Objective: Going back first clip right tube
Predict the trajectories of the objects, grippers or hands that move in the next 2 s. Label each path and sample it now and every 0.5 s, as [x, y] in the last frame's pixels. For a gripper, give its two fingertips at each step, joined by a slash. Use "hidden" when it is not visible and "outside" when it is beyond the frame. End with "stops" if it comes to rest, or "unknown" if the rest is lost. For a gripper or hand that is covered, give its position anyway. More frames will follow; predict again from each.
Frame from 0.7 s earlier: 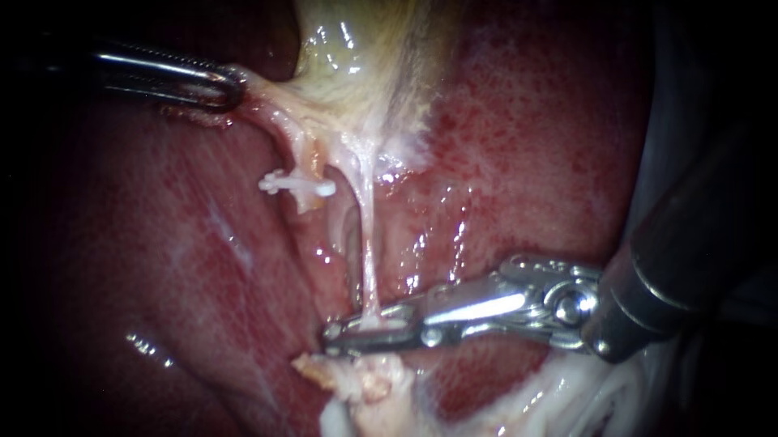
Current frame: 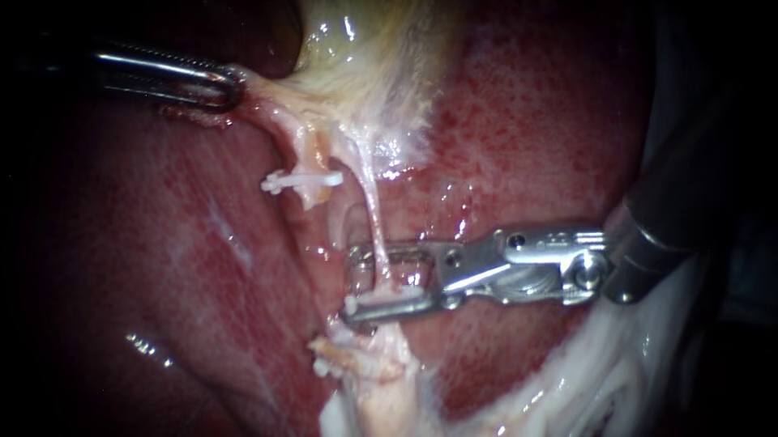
white plastic surgical clip: [383, 297] [361, 312] [370, 306] stops
right gripper: [351, 254]/[344, 318] [362, 294]/[360, 368] [394, 266]/[392, 339] [456, 227]/[455, 302] [492, 215]/[492, 293]

